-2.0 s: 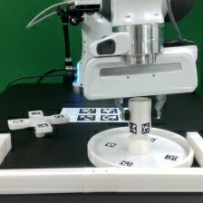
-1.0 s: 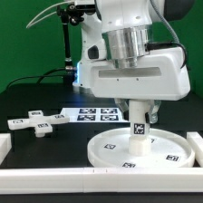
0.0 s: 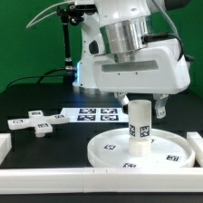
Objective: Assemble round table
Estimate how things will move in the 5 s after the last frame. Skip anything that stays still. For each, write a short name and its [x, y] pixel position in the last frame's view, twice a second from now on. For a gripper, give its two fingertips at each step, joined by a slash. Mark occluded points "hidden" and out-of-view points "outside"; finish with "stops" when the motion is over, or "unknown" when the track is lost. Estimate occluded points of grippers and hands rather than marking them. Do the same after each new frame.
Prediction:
gripper: [131, 115]/[156, 118] [129, 113]/[157, 115] [124, 117]/[160, 113] [123, 120]/[157, 113] [130, 121]/[151, 112] [142, 121]/[148, 112] [146, 121]/[140, 113] [150, 122]/[133, 114] [146, 121]/[134, 116] [145, 121]/[134, 116] [139, 121]/[143, 116]

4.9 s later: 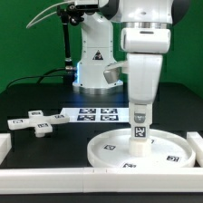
white round tabletop: [141, 153] [141, 152] [140, 151] [140, 150] [140, 150] [141, 151] [141, 152] [140, 150] stops
gripper: [140, 121]/[140, 116] [138, 120]/[149, 115] [133, 120]/[150, 116] [130, 119]/[152, 118] [129, 118]/[150, 119] [134, 116]/[150, 119] [140, 116]/[147, 121] [145, 115]/[143, 122] [146, 116]/[140, 122] [142, 114]/[142, 124] [135, 115]/[151, 122]

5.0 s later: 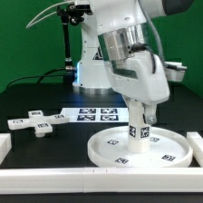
gripper: [135, 115]/[151, 122] [128, 117]/[157, 119] [124, 119]/[159, 117] [125, 121]/[159, 115] [126, 123]/[154, 116] [133, 125]/[147, 116] [134, 126]/[138, 117] [147, 126]/[134, 117] [152, 126]/[132, 118] [147, 125]/[135, 120] [141, 126]/[136, 120]

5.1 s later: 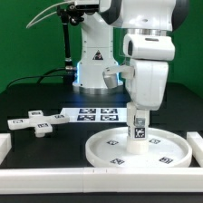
gripper: [139, 126]/[137, 120] [135, 126]/[143, 120] [129, 124]/[147, 120] [130, 123]/[151, 122] [129, 122]/[151, 123] [132, 121]/[150, 125] [135, 120]/[148, 126] [141, 120]/[143, 127] [144, 117]/[148, 128] [155, 110]/[170, 120] [156, 108]/[176, 119]

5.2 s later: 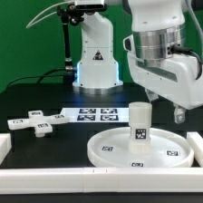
gripper: [158, 109]/[177, 120] [161, 101]/[181, 111] [142, 110]/[172, 115] [137, 113]/[169, 113] [104, 117]/[135, 112] [103, 118]/[134, 113] [64, 111]/[95, 107] [59, 111]/[90, 107] [43, 107]/[74, 105] [38, 103]/[66, 105] [32, 103]/[59, 105]

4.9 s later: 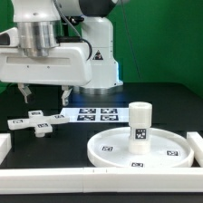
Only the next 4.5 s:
gripper: [32, 103]/[59, 105] [29, 106]/[56, 108] [26, 109]/[54, 112] [27, 112]/[55, 115] [26, 113]/[54, 116] [27, 115]/[55, 118] [27, 116]/[55, 118] [27, 116]/[55, 119] [23, 114]/[49, 118] [24, 116]/[50, 119]

